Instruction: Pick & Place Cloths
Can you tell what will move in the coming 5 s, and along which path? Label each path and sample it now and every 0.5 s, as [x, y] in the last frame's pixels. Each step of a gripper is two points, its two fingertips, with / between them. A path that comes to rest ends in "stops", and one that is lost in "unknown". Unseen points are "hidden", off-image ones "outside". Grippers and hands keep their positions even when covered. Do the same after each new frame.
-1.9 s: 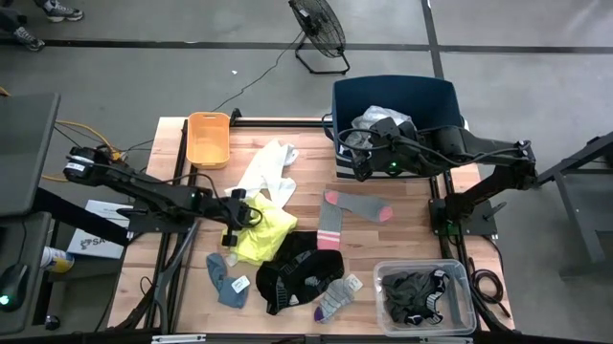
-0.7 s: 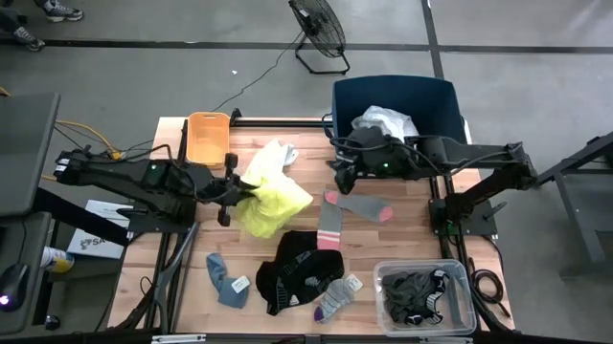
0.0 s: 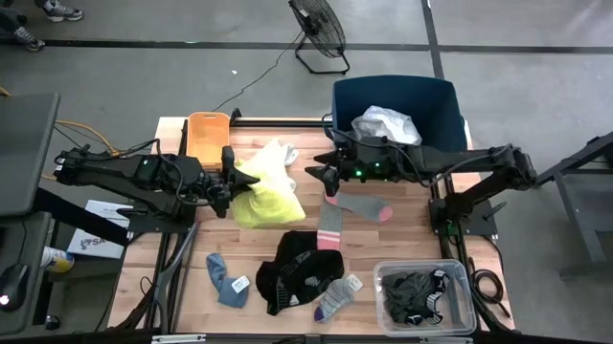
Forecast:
yellow cloth: [267, 193] [267, 190] [266, 188] [264, 185] [264, 183] [269, 182] [274, 180] [273, 177] [272, 174] [297, 153] [341, 119]
robot's left gripper: [260, 180]/[260, 182] [260, 178]/[259, 180] [260, 177]/[260, 179] [261, 173]/[261, 175] [266, 174]/[265, 175] [278, 174]/[278, 176] [284, 179]/[284, 181] [283, 170]/[283, 178] [258, 154]/[262, 172] [240, 154]/[243, 174] [240, 162]/[241, 181]
robot's right gripper: [306, 169]/[313, 160] [303, 180]/[310, 171] [290, 195]/[297, 184] [279, 201]/[284, 190] [266, 204]/[269, 193] [262, 201]/[265, 190] [262, 195]/[264, 186] [263, 192]/[264, 189] [264, 191]/[264, 188] [277, 172]/[278, 169] [321, 135]/[323, 132]

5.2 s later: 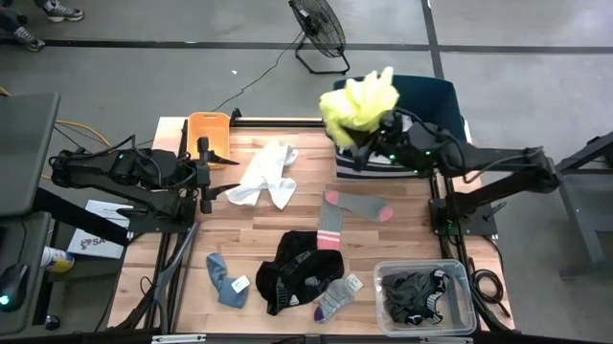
yellow cloth: [358, 106] [390, 106] [401, 114] [401, 121] [396, 128] [371, 128] stops
robot's left gripper: [240, 163]/[241, 182] [239, 164]/[240, 183] [241, 167]/[242, 185] [240, 165]/[242, 183] [239, 164]/[241, 182] [240, 159]/[245, 176] [250, 158]/[255, 173] [256, 150]/[259, 164] [256, 159]/[261, 170] [264, 163]/[271, 172] [262, 166]/[271, 172]
robot's right gripper: [344, 124]/[347, 121] [377, 121]/[381, 120] [384, 126]/[388, 125] [388, 128]/[392, 127] [382, 129]/[398, 126] [376, 126]/[395, 122] [366, 138]/[384, 131] [360, 154]/[376, 142] [359, 159]/[374, 146] stops

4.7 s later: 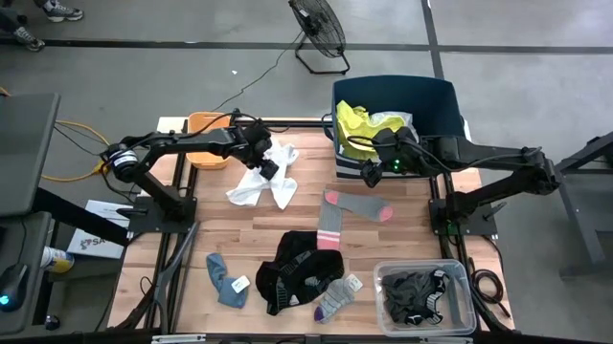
white cloth: [266, 176] [266, 177] [265, 178] [267, 180] [280, 183] [293, 184] [292, 185] [285, 184] [285, 182] [289, 182] [296, 182]
robot's left gripper: [263, 164]/[272, 171] [261, 169]/[270, 175] [261, 171]/[264, 172] [266, 174]/[267, 174] [276, 174]/[276, 174] [287, 174]/[287, 174] [290, 174]/[290, 174] [293, 174]/[293, 174] [297, 176]/[297, 176] [296, 177]/[296, 177] [290, 164]/[289, 182]
robot's right gripper: [359, 160]/[373, 146] [359, 160]/[373, 147] [359, 159]/[373, 147] [357, 160]/[372, 147] [343, 172]/[353, 153] [319, 190]/[324, 168] [295, 197]/[300, 175] [276, 196]/[283, 175] [272, 189]/[279, 169] [277, 180]/[278, 178] [285, 179]/[286, 177]

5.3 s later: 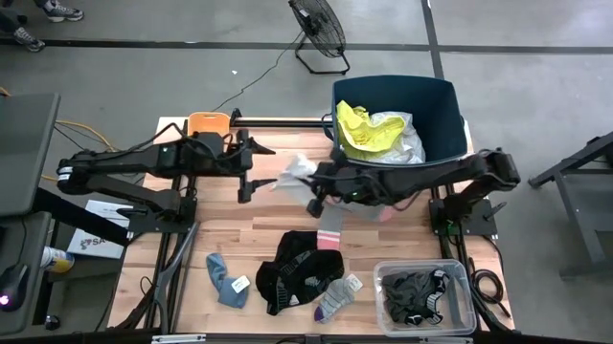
white cloth: [300, 182] [345, 208] [404, 251] [420, 277] [431, 291] [429, 292] [429, 294] [428, 300] stops
robot's right gripper: [298, 177]/[299, 175] [343, 204]/[343, 202] [398, 244]/[398, 242] [414, 270]/[415, 268] [418, 287]/[417, 284] [409, 278]/[409, 275] [414, 285]/[413, 277] [416, 296]/[419, 289] [414, 300]/[420, 296] [417, 301]/[432, 292] [406, 298]/[425, 287]

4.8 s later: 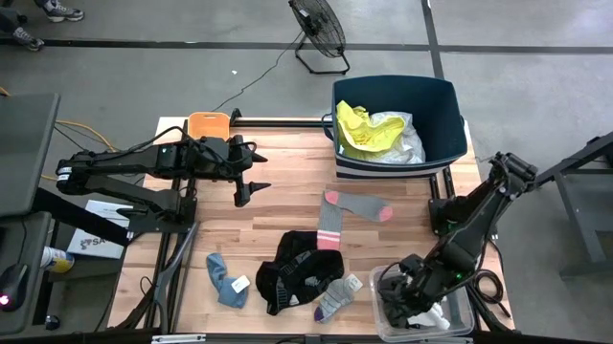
grey and pink sock: [347, 215] [347, 215] [347, 215] [347, 215] [347, 215] [347, 215] [347, 215] [346, 219] [345, 223] [345, 227] [332, 217]
robot's right gripper: [414, 312]/[433, 300] [393, 267]/[408, 255] [364, 232]/[379, 216] [352, 215]/[372, 206] [345, 208]/[364, 202] [331, 206]/[349, 200] [329, 213]/[346, 206] [330, 217]/[345, 210] [333, 217]/[340, 213] [332, 215]/[333, 215] [328, 213]/[328, 213]

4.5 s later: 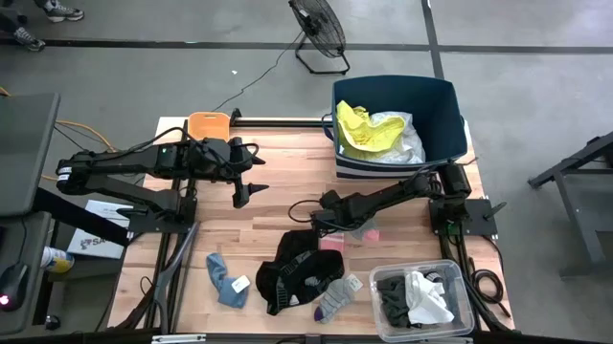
grey and pink sock: [345, 227] [332, 217] [320, 207] [309, 198] [304, 195] [298, 191] [295, 187] [295, 180] [296, 178] [294, 173] [267, 155]
robot's left gripper: [265, 162]/[268, 185] [265, 162]/[269, 184] [265, 162]/[269, 184] [271, 164]/[276, 186] [279, 166]/[283, 188] [293, 169]/[294, 192] [296, 172]/[295, 195] [295, 174]/[295, 195] [295, 183]/[295, 184] [294, 184]/[294, 184] [273, 154]/[273, 154]
robot's right gripper: [332, 215]/[333, 215] [328, 213]/[328, 213] [318, 206]/[318, 206] [308, 197]/[308, 197] [306, 194]/[306, 193] [303, 189]/[303, 189] [294, 188]/[294, 188] [295, 180]/[295, 180] [295, 179]/[295, 179] [295, 183]/[301, 175] [323, 169]/[346, 158]

